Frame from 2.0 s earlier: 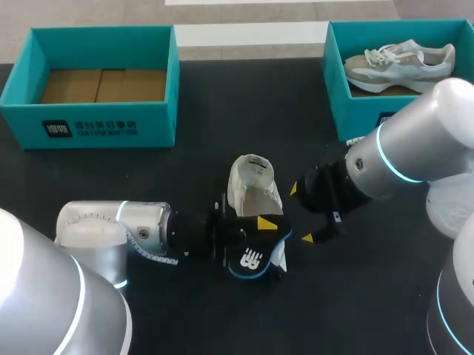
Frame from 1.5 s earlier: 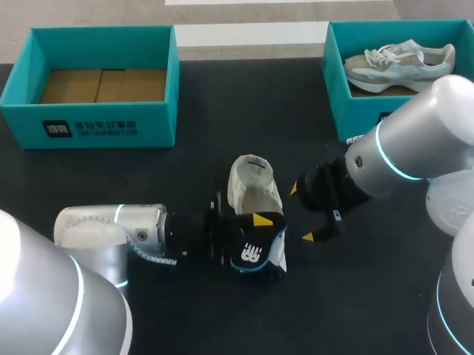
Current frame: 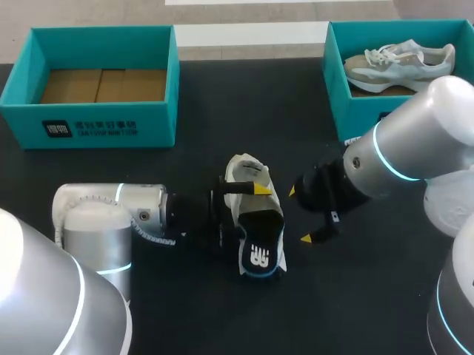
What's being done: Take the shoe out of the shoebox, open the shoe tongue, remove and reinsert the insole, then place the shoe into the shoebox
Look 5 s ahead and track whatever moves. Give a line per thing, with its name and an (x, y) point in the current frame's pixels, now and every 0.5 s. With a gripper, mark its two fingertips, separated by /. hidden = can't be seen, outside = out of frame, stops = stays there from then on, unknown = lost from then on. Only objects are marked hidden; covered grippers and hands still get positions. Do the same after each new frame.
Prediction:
black insole with blue edge: (261, 241) (260, 237) (260, 230) (260, 233) (260, 232) (259, 225) (259, 221) (259, 219) (257, 214) stops
robot's left gripper: (271, 198)/(271, 230) (270, 197)/(270, 227) (271, 196)/(270, 225) (266, 205)/(264, 228) (254, 218)/(253, 237) (253, 227)/(253, 230) (253, 221)/(252, 226) (260, 217)/(259, 232) (257, 222)/(257, 225) (262, 213)/(261, 229) (258, 226)/(258, 231)

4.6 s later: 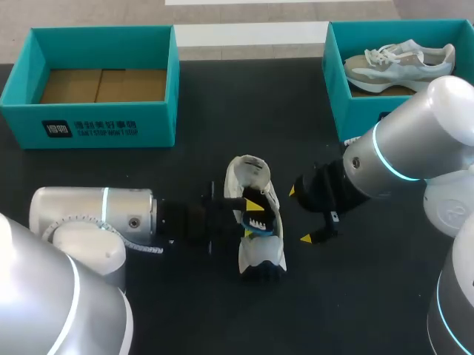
robot's left gripper: (262, 214)/(261, 228) (259, 228)/(259, 231) (260, 222)/(259, 225) (263, 216)/(262, 230) (255, 231)/(255, 233) (255, 224)/(255, 226) (257, 220)/(257, 231) (257, 226)/(257, 228) (260, 213)/(258, 231) (256, 198)/(251, 231) (252, 187)/(242, 214)

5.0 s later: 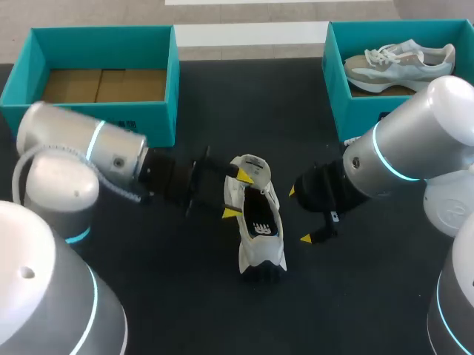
robot's left gripper: (252, 187)/(242, 214) (259, 167)/(234, 200) (255, 167)/(218, 193) (258, 169)/(218, 190) (251, 171)/(220, 183) (241, 182)/(239, 182) (259, 207)/(259, 207) (260, 226)/(259, 226) (266, 237)/(265, 237) (262, 246)/(262, 246) (264, 250)/(263, 250)
robot's right gripper: (304, 239)/(294, 201) (310, 238)/(299, 200) (339, 222)/(328, 184) (360, 196)/(350, 158) (366, 190)/(356, 151) stops

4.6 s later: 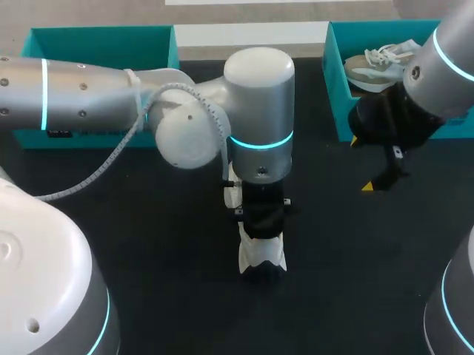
robot's left gripper: (263, 250)/(263, 250) (264, 243)/(263, 243) (258, 212)/(257, 212) (267, 207)/(243, 212) (268, 207)/(228, 211) (267, 192)/(227, 196) (264, 164)/(224, 169) (257, 174)/(239, 176) (261, 191)/(245, 192) (263, 196)/(246, 197) (258, 208)/(248, 209)

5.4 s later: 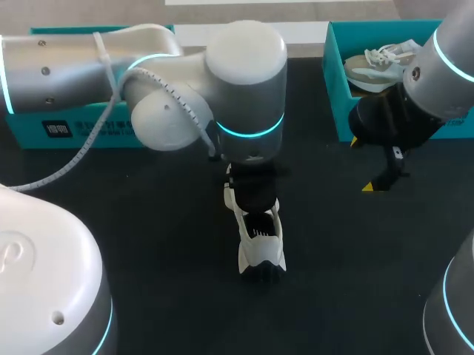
white and navy sneaker: (256, 217) (256, 217) (256, 217) (256, 217) (256, 217) (256, 217) (254, 218) (252, 219) (246, 204) (232, 170) (216, 135)
robot's left gripper: (257, 204)/(246, 206) (265, 203)/(247, 213) (265, 193)/(236, 223) (247, 216)/(236, 254) (251, 231)/(253, 271) (262, 238)/(265, 278) (260, 252)/(263, 284) (263, 271)/(264, 279) (255, 264)/(256, 272) (229, 230)/(228, 237) (208, 191)/(205, 199)

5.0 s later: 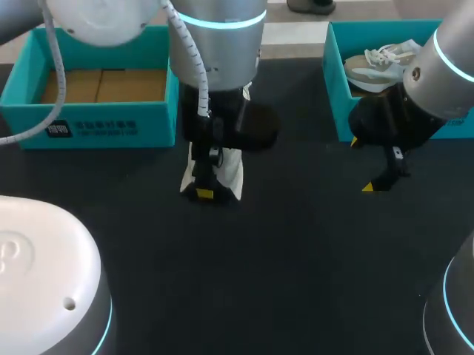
white and navy sneaker: (216, 135) (199, 129) (156, 118) (94, 97) (31, 71) (6, 65) (6, 63) (5, 54) (3, 30) (9, 13) (15, 16)
robot's left gripper: (208, 191)/(205, 199) (192, 188)/(189, 195) (128, 168)/(124, 175) (64, 143)/(58, 149) outside outside outside outside outside outside outside

